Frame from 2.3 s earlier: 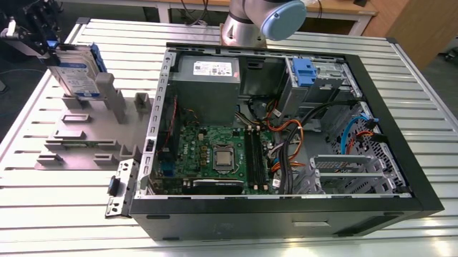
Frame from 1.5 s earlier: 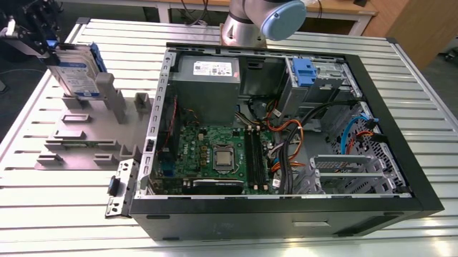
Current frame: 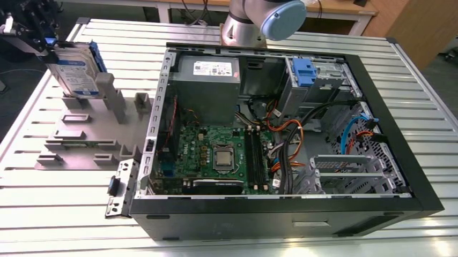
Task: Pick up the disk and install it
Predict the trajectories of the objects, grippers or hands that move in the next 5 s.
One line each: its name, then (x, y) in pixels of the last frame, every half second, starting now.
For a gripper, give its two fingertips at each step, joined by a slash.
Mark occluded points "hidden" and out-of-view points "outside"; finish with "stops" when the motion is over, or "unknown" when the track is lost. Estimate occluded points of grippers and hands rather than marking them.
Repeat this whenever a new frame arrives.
hard disk in blue caddy: (78, 72) (78, 71) (77, 70) (77, 69) (77, 69) (76, 67) (75, 66) (74, 65) (73, 63) (72, 61) (72, 59)
gripper: (59, 55)/(54, 63) (59, 54)/(54, 62) (58, 53)/(53, 61) (58, 52)/(52, 60) (57, 51)/(52, 60) (56, 49)/(51, 58) (56, 48)/(50, 57) (55, 47)/(49, 55) (53, 45)/(48, 53) (52, 42)/(46, 50) (51, 40)/(45, 48)

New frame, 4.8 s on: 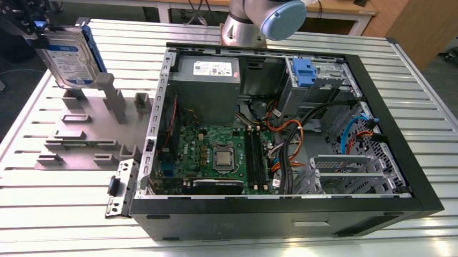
hard disk in blue caddy: (72, 59) (72, 59) (71, 59) (71, 58) (70, 57) (70, 56) (69, 55) (68, 53) (67, 52) stops
gripper: (51, 40)/(45, 49) (51, 40)/(45, 48) (51, 40)/(45, 48) (50, 40)/(44, 48) (50, 38)/(44, 47) (49, 37)/(43, 45) (48, 36)/(42, 44) (47, 34)/(41, 42) (46, 32)/(40, 41) (45, 30)/(39, 39) (44, 29)/(38, 37)

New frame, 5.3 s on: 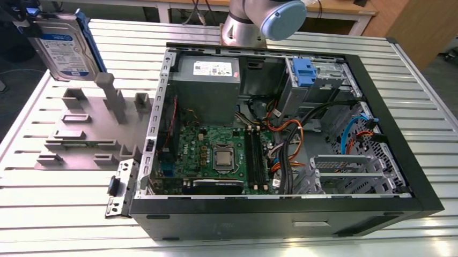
hard disk in blue caddy: (66, 49) (66, 49) (65, 48) (64, 47) (63, 45) (63, 44) (62, 43) (62, 41) (61, 40) (60, 38) (59, 36)
gripper: (44, 29)/(38, 37) (44, 29)/(38, 37) (44, 28)/(37, 36) (43, 26)/(36, 34) (41, 24)/(35, 32) (41, 23)/(34, 31) (40, 22)/(33, 30) (39, 20)/(32, 28) (38, 18)/(31, 26) (37, 16)/(30, 24) (36, 14)/(29, 23)

